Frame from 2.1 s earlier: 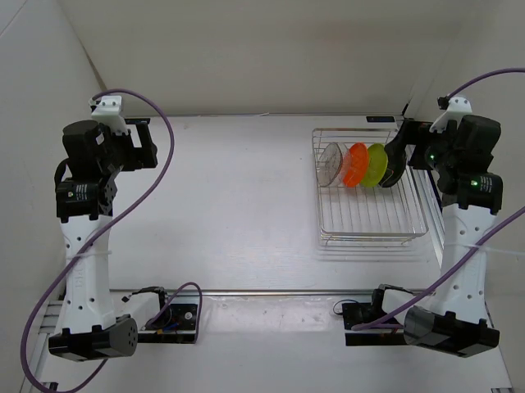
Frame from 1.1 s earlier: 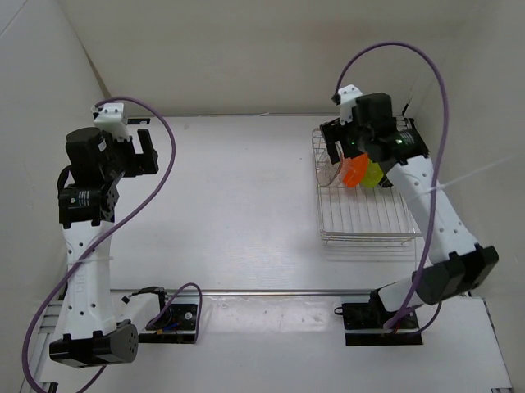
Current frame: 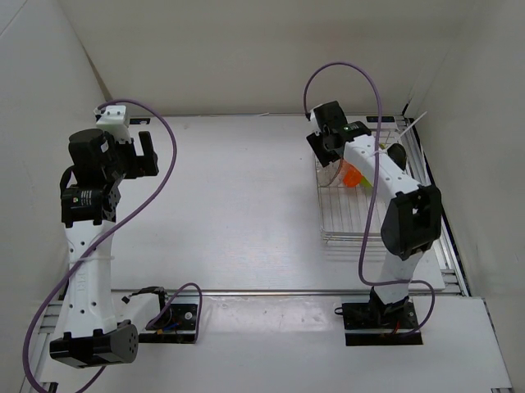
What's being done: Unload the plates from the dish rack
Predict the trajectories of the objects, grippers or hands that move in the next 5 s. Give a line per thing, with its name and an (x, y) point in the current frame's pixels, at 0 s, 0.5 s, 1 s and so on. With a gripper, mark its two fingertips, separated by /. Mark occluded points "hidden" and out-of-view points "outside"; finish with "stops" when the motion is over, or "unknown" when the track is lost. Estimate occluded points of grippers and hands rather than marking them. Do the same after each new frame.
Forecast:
smoky grey translucent plate: (330, 165) (330, 165) (330, 165) (330, 165) (332, 163) (339, 148) (340, 134) (316, 154) (311, 158) (311, 153) (312, 153)
robot's left gripper: (123, 156)/(156, 155) (124, 157)/(156, 156) (123, 156)/(156, 156) (124, 158)/(156, 157) (124, 159)/(157, 158) (123, 155)/(155, 155) (160, 137)/(187, 139) (265, 138)/(283, 147) (283, 138)/(297, 145) (286, 140)/(298, 146) (293, 146)/(293, 146)
robot's right gripper: (328, 161)/(344, 152) (329, 157)/(342, 149) (336, 155)/(343, 151) (342, 152)/(342, 152) (344, 151)/(344, 151) (357, 128)/(357, 128) (365, 115)/(365, 115) (337, 142)/(337, 142) (333, 144)/(333, 144) (334, 139)/(334, 139) (334, 139)/(334, 139)

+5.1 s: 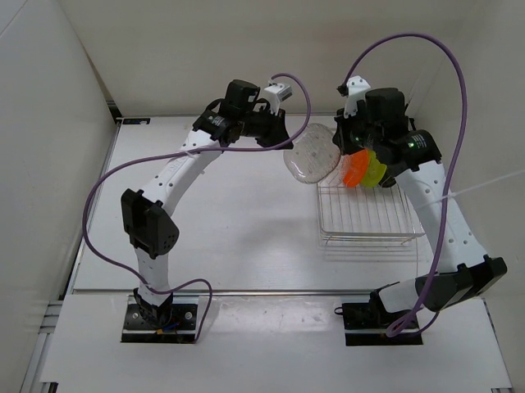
smoky grey translucent plate: (312, 153) (292, 166) (266, 175) (261, 185) (265, 194) (269, 193) (272, 197) stops
robot's left gripper: (292, 146)/(292, 146) (277, 160)/(277, 160) (251, 155)/(251, 155) (251, 171)/(251, 171) (256, 180)/(257, 180) (259, 180)/(259, 181) (262, 184)/(264, 188) (260, 179)/(265, 188) (248, 155)/(259, 174) (189, 134)/(217, 144) (137, 141)/(173, 143)
robot's right gripper: (334, 139)/(334, 139) (316, 150)/(343, 139) (339, 153)/(369, 141) (349, 159)/(380, 148) (347, 162)/(376, 152) (345, 165)/(374, 154) (345, 167)/(374, 156) (345, 168)/(374, 158) (344, 165)/(373, 157) (351, 154)/(383, 149) (357, 149)/(385, 141)

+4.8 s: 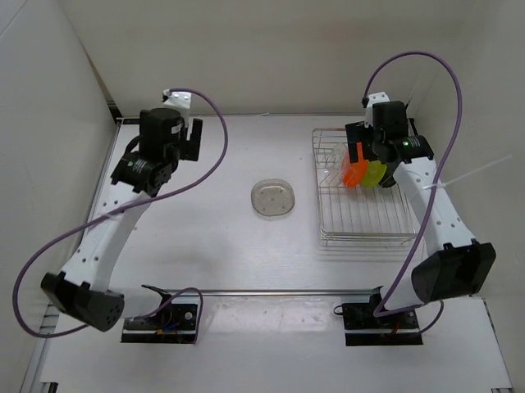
clear plate: (339, 165) (339, 165) (339, 165) (339, 165) (338, 165) (337, 165) (336, 165) (345, 161) (359, 153) (349, 144) (323, 139)
robot's left gripper: (157, 137)/(189, 142) (137, 147)/(172, 150) (142, 152)/(176, 157) (146, 154)/(178, 159) (150, 154)/(182, 160) (150, 154)/(182, 160) (152, 154)/(184, 161) (155, 155)/(186, 162) (178, 145)/(207, 153) (227, 129)/(252, 137) (261, 126)/(280, 129)
robot's right gripper: (355, 153)/(386, 147) (353, 150)/(376, 141) (343, 159)/(358, 151) (344, 160)/(355, 152) (343, 152)/(351, 145) (345, 152)/(349, 149) (348, 149)/(348, 149) (356, 146)/(356, 146) (384, 130)/(384, 130) (377, 129)/(377, 129) (349, 132)/(349, 132)

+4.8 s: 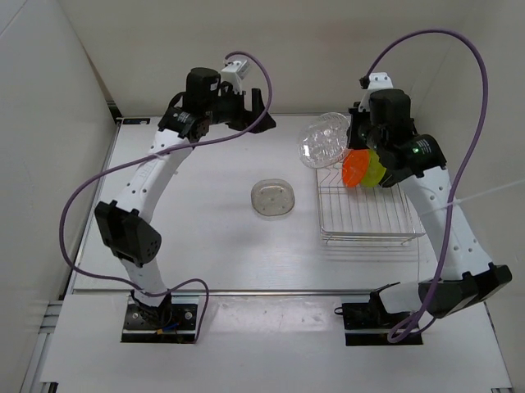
clear plate: (325, 140) (321, 137) (319, 132) (313, 132) (310, 134) (309, 135) (303, 141) (291, 150) (269, 164) (270, 181) (273, 184)
robot's left gripper: (255, 119)/(275, 124) (276, 128)/(293, 131) (283, 130)/(299, 133) (289, 132)/(301, 133) (293, 132)/(298, 133) (293, 131)/(293, 131) (286, 136)/(286, 136) (273, 145)/(273, 145) (255, 160)/(256, 160) (255, 175)/(255, 175) (260, 178)/(260, 178)
robot's right gripper: (350, 132)/(350, 132) (346, 130)/(346, 130) (344, 123)/(344, 123) (337, 125)/(337, 125) (334, 126)/(334, 126) (334, 128)/(334, 128) (326, 138)/(328, 138) (310, 143)/(340, 138) (325, 137)/(358, 131) stops

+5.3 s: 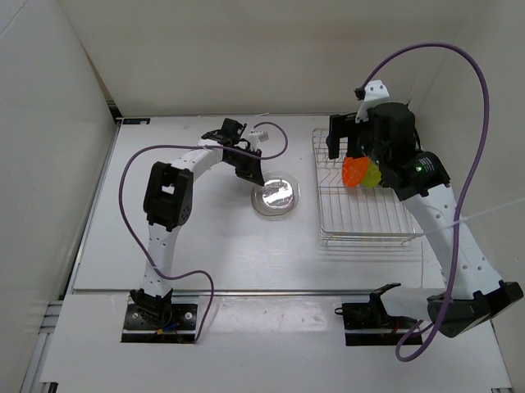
robot's left gripper: (263, 184)/(263, 184) (259, 183)/(260, 184) (257, 182)/(259, 183) (260, 185)/(263, 185) (251, 180)/(268, 185) (220, 144)/(242, 152) (183, 140)/(211, 146) (175, 141)/(204, 147) (173, 141)/(203, 147) (170, 141)/(199, 146) (168, 139)/(198, 144)
robot's right gripper: (328, 139)/(361, 133) (328, 140)/(361, 134) (327, 141)/(360, 134) (327, 141)/(359, 134) (326, 141)/(358, 134) (343, 142)/(374, 136) (357, 146)/(377, 139) (363, 147)/(376, 142) (366, 152)/(371, 150) (368, 151)/(368, 151) (376, 144)/(376, 144)

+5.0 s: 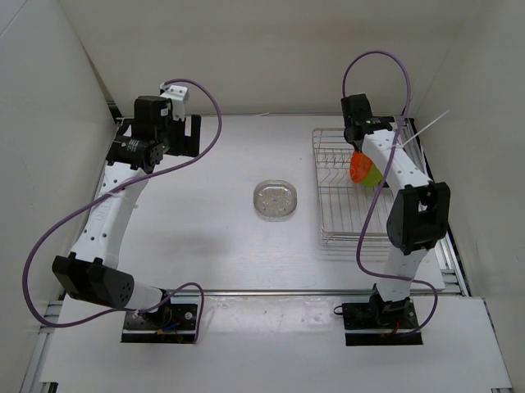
orange plate: (361, 161) (350, 143) (315, 166) (302, 168) (300, 163) (276, 168) (212, 183) (219, 187) (219, 185) (217, 189) (217, 190)
robot's left gripper: (168, 140)/(198, 144) (197, 139)/(222, 146) (254, 130)/(269, 141) (275, 144)/(287, 155) (280, 148)/(283, 151) (271, 150)/(271, 151) (192, 176)/(192, 176) (203, 181)/(203, 181) (200, 180)/(200, 180) (198, 186)/(202, 186) (188, 187)/(204, 184)
robot's right gripper: (375, 145)/(375, 145) (382, 125)/(382, 125) (336, 151)/(336, 151) (320, 150)/(320, 150) (321, 145)/(321, 145) (309, 150)/(332, 139) (328, 152)/(357, 143) (333, 158)/(363, 147) (334, 161)/(364, 149) (334, 161)/(364, 149) (335, 166)/(365, 156)

